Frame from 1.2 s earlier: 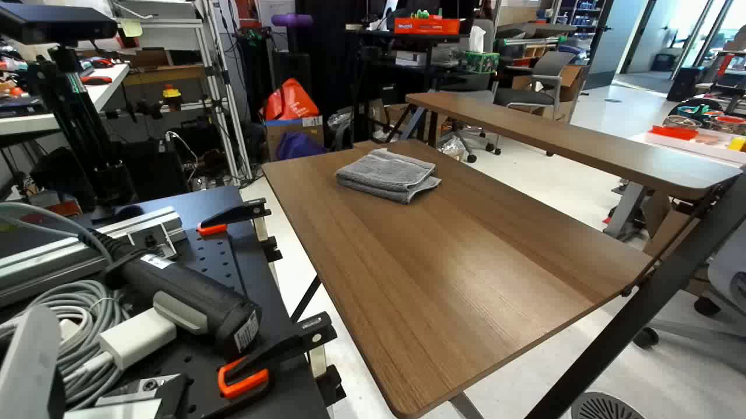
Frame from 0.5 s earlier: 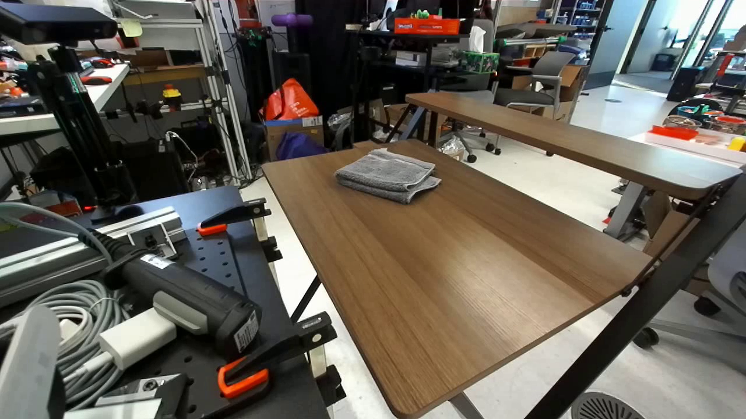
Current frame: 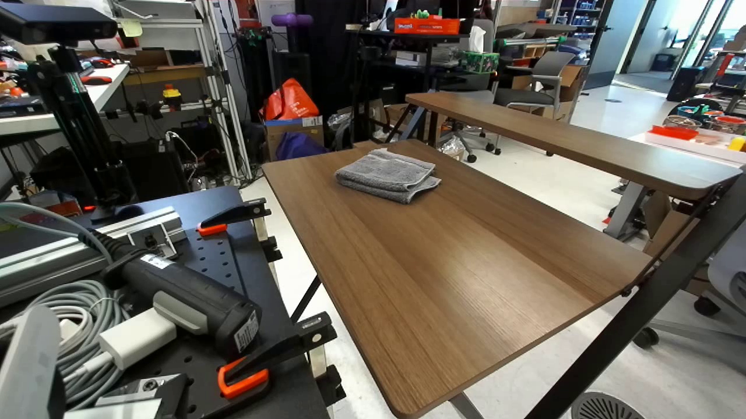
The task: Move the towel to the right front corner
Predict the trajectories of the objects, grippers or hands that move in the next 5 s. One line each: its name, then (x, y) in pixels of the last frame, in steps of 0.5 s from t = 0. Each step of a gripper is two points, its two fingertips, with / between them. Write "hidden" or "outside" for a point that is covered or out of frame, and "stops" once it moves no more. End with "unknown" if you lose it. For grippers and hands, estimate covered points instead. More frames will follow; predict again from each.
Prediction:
gripper: outside outside outside outside outside outside outside outside outside (261, 34)/(258, 36) (328, 94)/(321, 86)

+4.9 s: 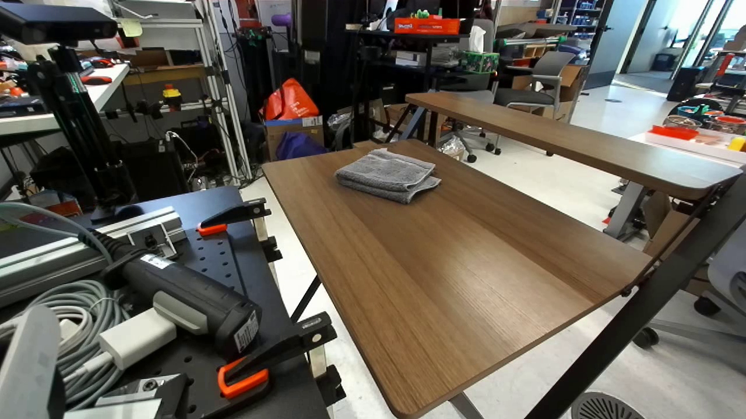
folded gray towel: (387, 176) (387, 176) (387, 176) (387, 176) (388, 176) (393, 180) (399, 185) (406, 196) (416, 227) (422, 266) (425, 289)
gripper: (313, 84)/(307, 76) (355, 114)/(345, 104) (372, 144)/(362, 132) (375, 162)/(366, 148) (380, 174)/(370, 159) (388, 184)/(378, 169) (394, 189)/(384, 173) (398, 208)/(395, 188) (396, 239)/(403, 215) (386, 281)/(409, 254) (385, 277)/(412, 249)

